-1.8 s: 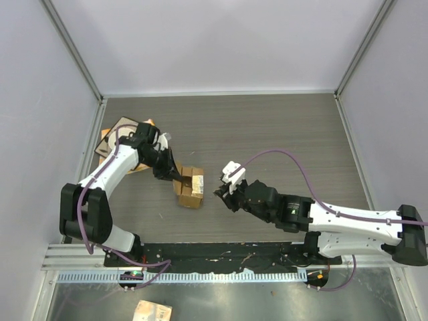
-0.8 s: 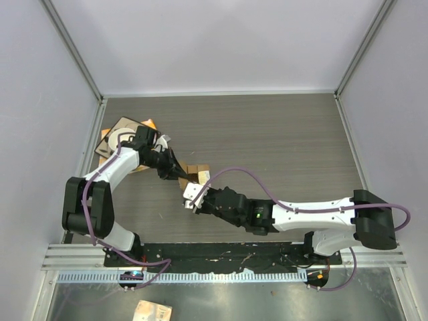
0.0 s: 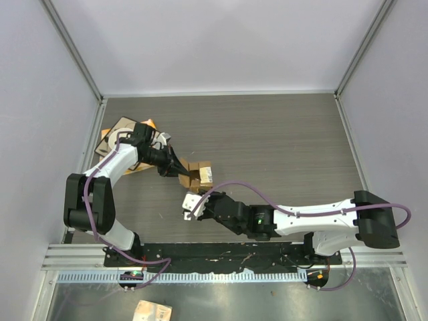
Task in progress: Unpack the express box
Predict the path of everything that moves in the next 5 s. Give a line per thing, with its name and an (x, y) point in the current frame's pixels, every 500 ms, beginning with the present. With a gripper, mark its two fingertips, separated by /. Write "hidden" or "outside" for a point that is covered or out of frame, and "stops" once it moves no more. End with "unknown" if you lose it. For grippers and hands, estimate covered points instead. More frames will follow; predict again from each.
yellow utility knife: hidden (209, 193) (201, 192) (202, 192) (207, 193) hidden hidden hidden (235, 201) (253, 161) (259, 169)
small clear plastic packet: hidden hidden hidden hidden hidden hidden hidden hidden (190, 166) (197, 172) (202, 178)
robot's left gripper: (188, 175)/(189, 174) (189, 174)/(189, 173) (190, 173)/(190, 173) (190, 174)/(191, 174) (191, 174)/(191, 173) (191, 172)/(191, 171) (190, 174)/(191, 173) (188, 175)/(188, 175) (181, 164)/(181, 163) (190, 168)/(190, 168) (195, 175)/(195, 175)
robot's right gripper: (197, 193)/(199, 189) (204, 192)/(206, 188) (195, 191)/(196, 187) (198, 192)/(199, 188) (205, 191)/(206, 187) (210, 193)/(211, 189) (207, 200)/(209, 197) (213, 207)/(215, 204) (231, 202)/(234, 199) (249, 155)/(252, 155) (244, 159)/(260, 167)

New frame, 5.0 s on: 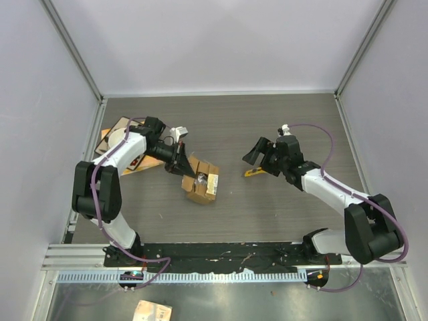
yellow utility knife: (259, 171) (262, 185) (259, 192) (259, 193) (259, 193) hidden hidden (259, 193) stops
robot's right gripper: (244, 159)/(260, 167) (262, 138)/(285, 142) (214, 181)/(233, 174) (203, 178)/(218, 174) (210, 178)/(214, 177) (221, 180)/(222, 180) (226, 184)/(226, 184) (229, 185)/(230, 185) (210, 160)/(222, 155) (198, 196)/(201, 193) (195, 190)/(201, 187)

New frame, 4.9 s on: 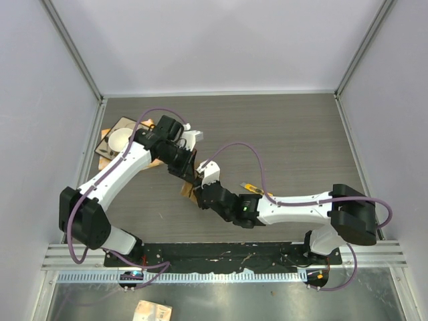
small cardboard box: (199, 185) (198, 185) (194, 184) (188, 183) (203, 185) (212, 185) (219, 181) (214, 182) (208, 186) (205, 194) (203, 195)
robot's left gripper: (194, 182)/(195, 182) (197, 182)/(197, 183) (197, 183)/(198, 183) (200, 184)/(200, 184) (202, 186)/(202, 186) (202, 180)/(203, 180) (196, 181)/(203, 183) (182, 155)/(199, 166) (191, 171)/(194, 194) (197, 176)/(195, 200) (199, 178)/(199, 193)
robot's right gripper: (195, 191)/(200, 188) (201, 181)/(214, 179) (194, 179)/(210, 178) (189, 177)/(191, 177) (208, 183)/(208, 182) (217, 184)/(217, 184) (222, 185)/(222, 185) (215, 187)/(215, 186) (208, 191)/(208, 191) (203, 194)/(203, 194) (199, 195)/(199, 195)

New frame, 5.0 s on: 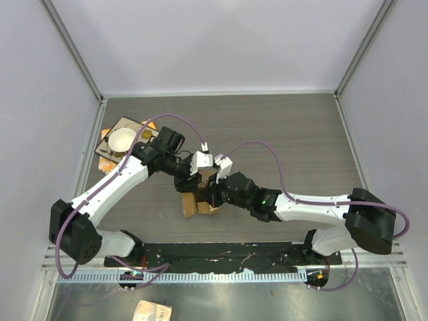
small cardboard box: (203, 195) (206, 197) (204, 197) (202, 203) (204, 209) (205, 209) (206, 212) (210, 213) (207, 212) (200, 208) (197, 200)
small clear plastic packet: hidden hidden (206, 194) hidden hidden hidden (207, 211) (212, 211) (210, 209) (199, 209) (196, 202)
robot's left gripper: (199, 179)/(199, 191) (199, 179)/(199, 180) (197, 180)/(197, 181) (197, 184)/(197, 185) (198, 189)/(199, 189) (198, 187)/(200, 192) (198, 190)/(200, 193) (204, 194)/(204, 195) (202, 196)/(203, 196) (194, 192)/(194, 193) (192, 184)/(193, 184)
robot's right gripper: (199, 194)/(199, 194) (198, 199)/(211, 190) (211, 189)/(231, 175) (209, 196)/(226, 180) (209, 190)/(219, 181) (213, 182)/(213, 182) (209, 189)/(209, 188) (213, 193)/(214, 193) (217, 191)/(218, 190) (220, 174)/(237, 168) (203, 202)/(203, 202)

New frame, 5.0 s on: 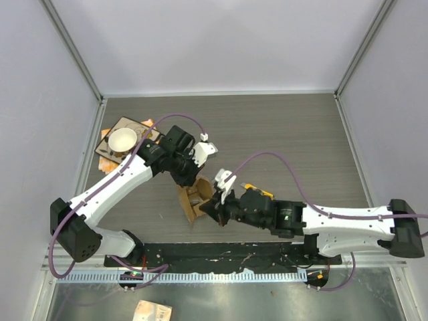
small cardboard box: (197, 199) (197, 198) (197, 200) (198, 204) (199, 208) (200, 208) (200, 207) (201, 209) stops
robot's left gripper: (192, 183)/(193, 184) (193, 182)/(194, 182) (194, 185)/(195, 185) (193, 186)/(193, 187) (196, 194)/(196, 194) (196, 195)/(197, 196) (196, 195)/(197, 196) (199, 198)/(199, 199) (200, 199)/(200, 200) stops
robot's right gripper: (201, 206)/(201, 206) (197, 203)/(203, 198) (192, 200)/(199, 195) (202, 207)/(204, 205) (197, 204)/(200, 202) (207, 211)/(209, 209) (211, 218)/(213, 217) (196, 213)/(202, 207) (196, 210)/(206, 202) (199, 208)/(205, 204) (203, 206)/(203, 206)

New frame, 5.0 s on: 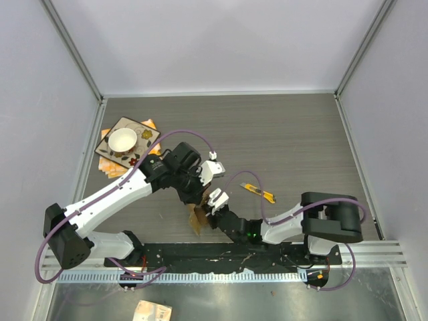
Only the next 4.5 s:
small cardboard box: (201, 212) (202, 209) (202, 212) (202, 213) (203, 208) (205, 199) (210, 201) (202, 200) stops
small clear plastic packet: hidden hidden hidden hidden hidden (224, 192) (264, 167) (271, 156) hidden (266, 173)
robot's left gripper: (200, 201)/(200, 202) (199, 200)/(200, 201) (201, 202)/(202, 203) (202, 204)/(202, 205) (200, 202)/(200, 202) (206, 175)/(206, 176) (206, 187)/(206, 187) (194, 177)/(202, 183) (186, 163)/(197, 174) (173, 155)/(187, 170)
robot's right gripper: (203, 205)/(203, 205) (204, 210)/(208, 207) (203, 208)/(211, 202) (203, 207)/(204, 206) (205, 211)/(205, 211) (231, 198)/(231, 198) (280, 168)/(280, 168) (277, 165)/(277, 165) (262, 173)/(275, 173) (256, 149)/(273, 152)

